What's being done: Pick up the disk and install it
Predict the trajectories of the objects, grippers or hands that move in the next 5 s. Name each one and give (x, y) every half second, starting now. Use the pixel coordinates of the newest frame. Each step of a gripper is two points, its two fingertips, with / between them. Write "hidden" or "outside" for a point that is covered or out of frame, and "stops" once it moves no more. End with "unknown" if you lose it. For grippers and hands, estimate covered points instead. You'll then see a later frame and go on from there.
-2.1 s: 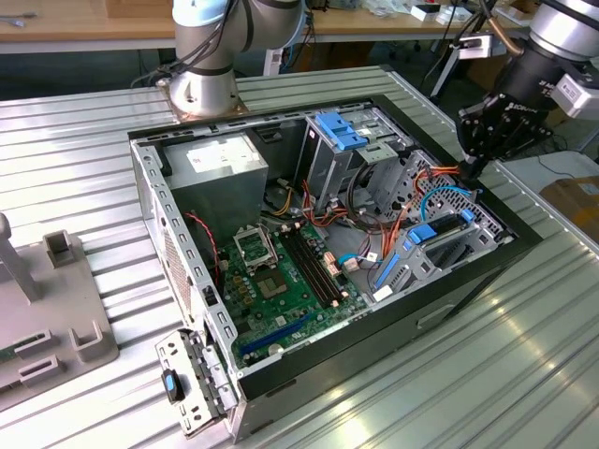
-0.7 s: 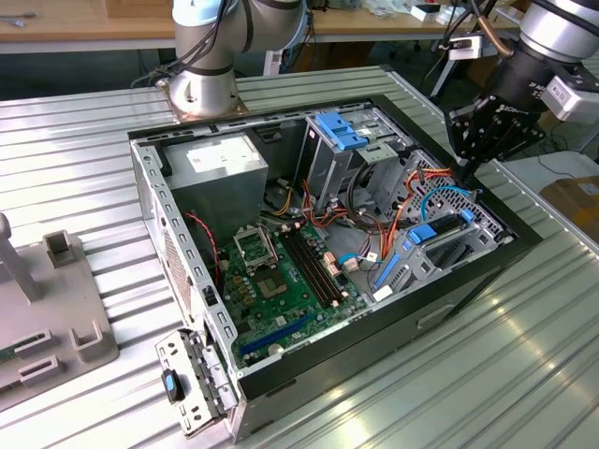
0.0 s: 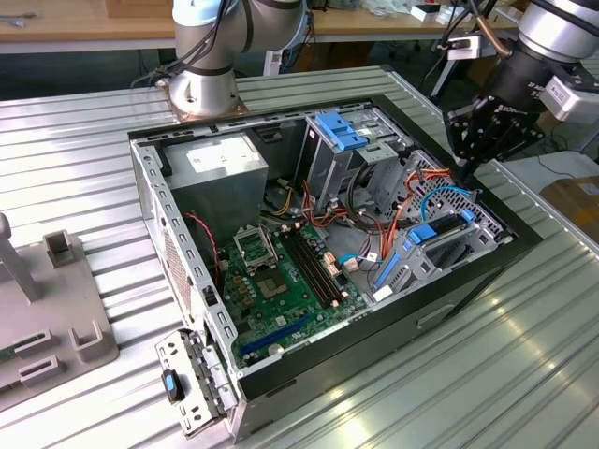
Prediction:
gripper: (457, 175)/(461, 175) (452, 177)/(456, 177) (446, 179)/(450, 179) (442, 180)/(446, 180) (441, 180)/(445, 181) (441, 180)/(445, 181) (440, 179)/(444, 180) (441, 176)/(446, 177) (448, 173)/(452, 174) (456, 170)/(460, 170) (460, 168)/(464, 169)

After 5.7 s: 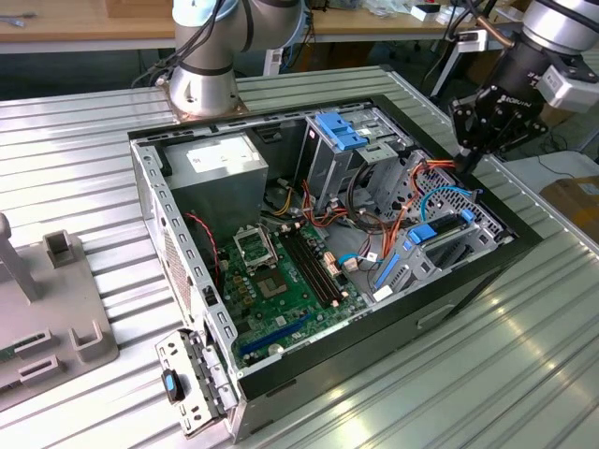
gripper: (462, 165)/(466, 166) (467, 163)/(471, 163) (477, 159)/(481, 160) (478, 160)/(482, 161) (479, 161)/(483, 162) (480, 165)/(484, 165) (479, 169)/(483, 170) (477, 174)/(481, 175) (476, 178)/(481, 178) stops

